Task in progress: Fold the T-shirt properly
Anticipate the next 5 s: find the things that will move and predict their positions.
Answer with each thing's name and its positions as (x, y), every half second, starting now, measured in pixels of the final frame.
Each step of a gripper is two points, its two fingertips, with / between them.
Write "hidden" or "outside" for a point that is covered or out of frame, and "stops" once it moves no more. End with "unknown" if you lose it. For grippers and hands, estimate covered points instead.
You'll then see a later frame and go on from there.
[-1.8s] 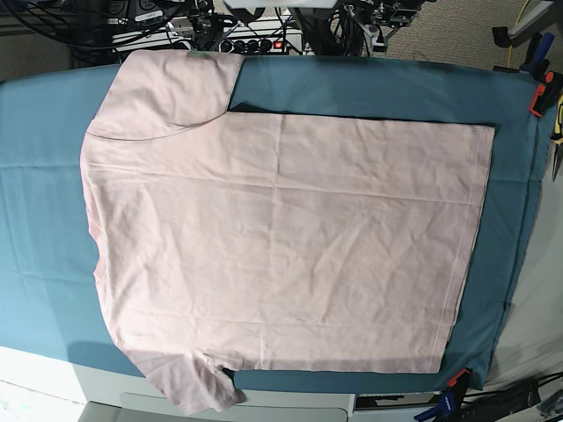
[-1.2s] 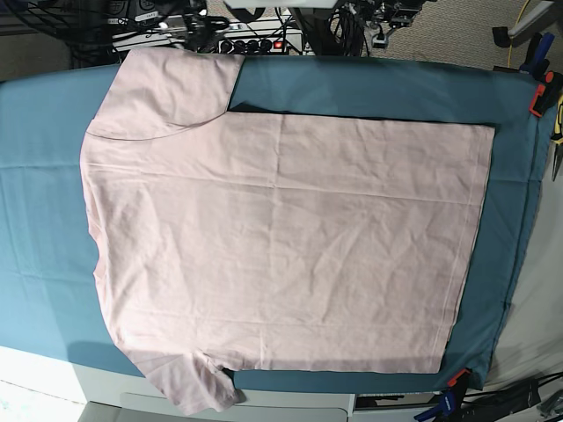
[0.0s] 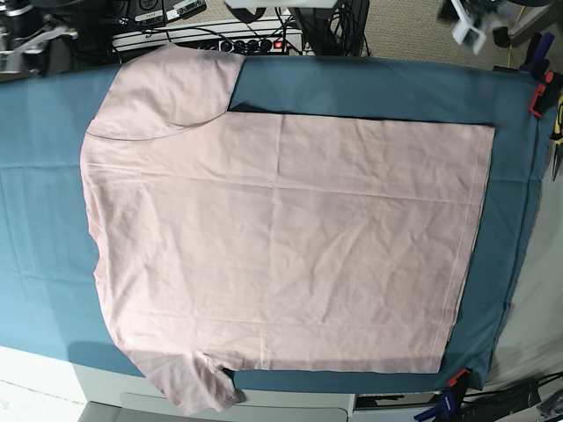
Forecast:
robot's left gripper: (436, 30)/(435, 30) (414, 38)/(414, 37) (419, 48)/(418, 47) (419, 48)/(418, 47) (420, 48)/(419, 48) (448, 76)/(441, 70) (498, 120)/(484, 119) (499, 148)/(488, 149) (479, 145)/(469, 146) (473, 143)/(471, 143) (477, 122)/(475, 122)
robot's right gripper: (45, 68)/(44, 67) (51, 88)/(51, 88) (49, 81)/(49, 80) (85, 102)/(79, 96) (130, 98)/(125, 93) (148, 91)/(147, 90) (148, 90)/(148, 90) (148, 90)/(148, 90) (148, 90)/(148, 90) (148, 90)/(148, 90) (154, 66)/(154, 66)

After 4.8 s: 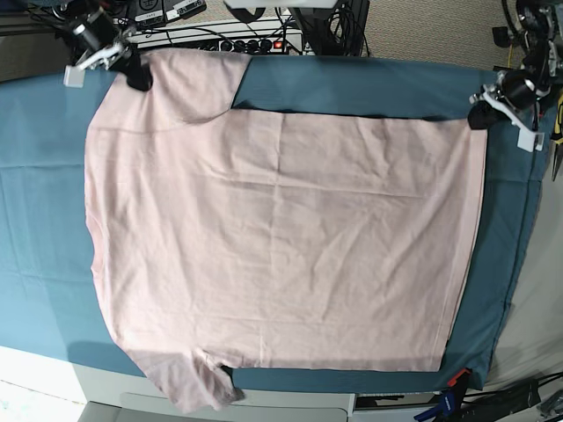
pale pink T-shirt: (269, 229) (265, 214) (262, 199) (259, 184) (257, 173) (255, 171) (254, 181) (254, 201) (254, 214) stops
robot's left gripper: (476, 132)/(475, 132) (480, 109)/(478, 109) (476, 84)/(474, 84) (474, 64)/(473, 64) (470, 48)/(468, 47) (468, 48)/(467, 47) (469, 93)/(467, 92) (446, 133)/(444, 133) (450, 157)/(448, 157) (455, 178)/(453, 177) (464, 191)/(463, 190)
robot's right gripper: (152, 80)/(152, 80) (115, 66)/(114, 66) (101, 50)/(100, 50) (104, 29)/(104, 29) (92, 22)/(91, 22) (88, 27)/(87, 27) (82, 88)/(81, 88) (107, 155)/(106, 156) (95, 175)/(94, 175) (130, 163)/(130, 163) (134, 175)/(134, 175)

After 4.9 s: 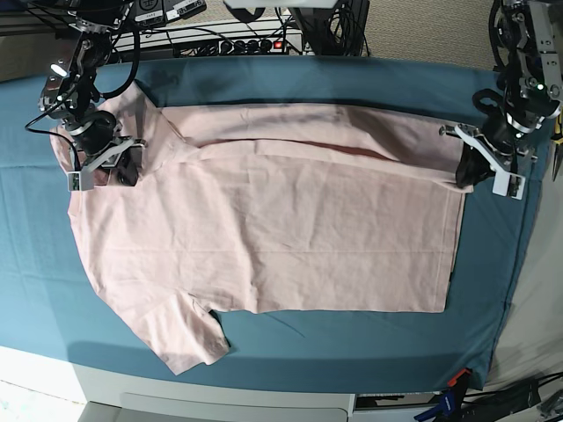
robot's left gripper: (462, 189)/(460, 189) (469, 185)/(467, 185) (470, 179)/(468, 179) (481, 182)/(458, 179) (480, 175)/(458, 170) (546, 185)/(521, 181) (555, 180)/(531, 176) stops
robot's right gripper: (135, 176)/(135, 176) (125, 178)/(124, 178) (116, 179)/(115, 178) (124, 178)/(108, 175) (85, 178)/(71, 173) (104, 113)/(92, 107) (108, 104)/(100, 95) (118, 106)/(114, 102) (125, 119)/(125, 119) (168, 180)/(168, 180) (159, 224)/(158, 223)

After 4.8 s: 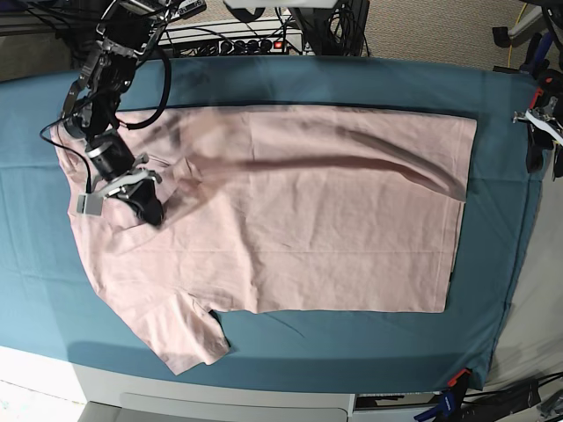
pale pink T-shirt: (254, 217) (254, 217) (254, 217) (254, 217) (254, 217) (254, 217) (254, 217) (254, 217) (253, 212) (248, 195) (246, 183)
robot's left gripper: (555, 180)/(530, 176) (555, 180)/(530, 176) (552, 172)/(528, 167) (548, 173)/(524, 168) (544, 169)/(520, 165) (507, 139)/(486, 136) (493, 141)/(476, 143) (477, 138)/(461, 139) (468, 133)/(466, 133) (458, 101)/(456, 101) (456, 90)/(454, 89)
robot's right gripper: (161, 216)/(160, 216) (168, 222)/(152, 220) (68, 162)/(52, 155) (64, 132)/(56, 122) (73, 140)/(70, 133) (74, 136)/(73, 135) (74, 137)/(73, 135) (74, 136)/(73, 135) (74, 132)/(73, 131) (59, 106)/(58, 105) (61, 91)/(60, 90)

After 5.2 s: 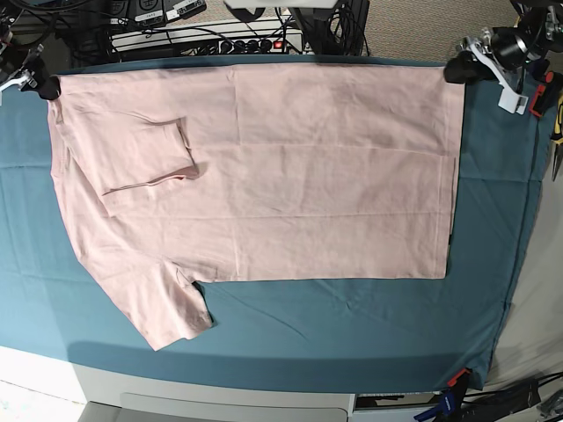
robot's left gripper: (458, 89)/(450, 87) (548, 130)/(527, 126) (561, 179)/(537, 170) (559, 166)/(534, 157) (558, 166)/(534, 157) (558, 166)/(534, 157) (560, 171)/(535, 161) (504, 224)/(484, 221) (483, 251)/(469, 257) (442, 263)/(430, 270) (434, 268)/(433, 268)
robot's right gripper: (61, 92)/(60, 90) outside (39, 273)/(27, 266) (53, 258)/(38, 252) (85, 243)/(72, 236) (92, 250)/(77, 242) (93, 246)/(92, 245) stops

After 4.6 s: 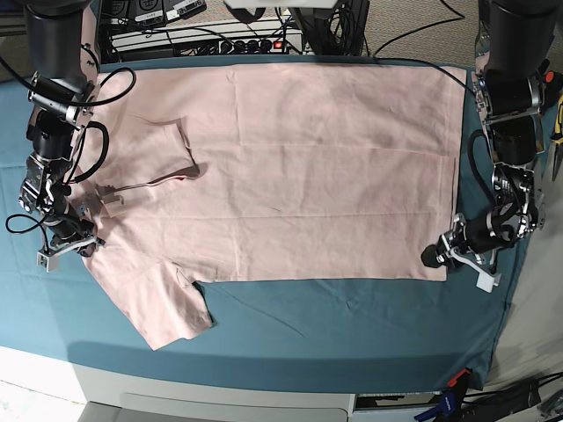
pale pink T-shirt: (249, 181) (249, 182) (246, 178) (243, 165) (240, 152) (237, 143) (236, 141) (236, 141) (236, 140) (238, 138) (244, 131)
robot's left gripper: (439, 263)/(429, 269) (430, 272)/(429, 272) (442, 262)/(442, 262) (439, 225)/(439, 225) (447, 206)/(446, 206) (440, 184)/(440, 184) (448, 182)/(440, 180) (453, 195)/(444, 189) (450, 199)/(441, 191) (450, 194)/(440, 186) (446, 193)/(437, 186)
robot's right gripper: (93, 243)/(92, 243) (98, 246)/(97, 245) (81, 232)/(79, 232) (81, 211)/(80, 212) (66, 194)/(65, 194) (57, 164)/(55, 164) (64, 171)/(49, 169) (87, 233)/(73, 227) (111, 236)/(107, 233) (113, 236)/(113, 236) (144, 142)/(143, 143)

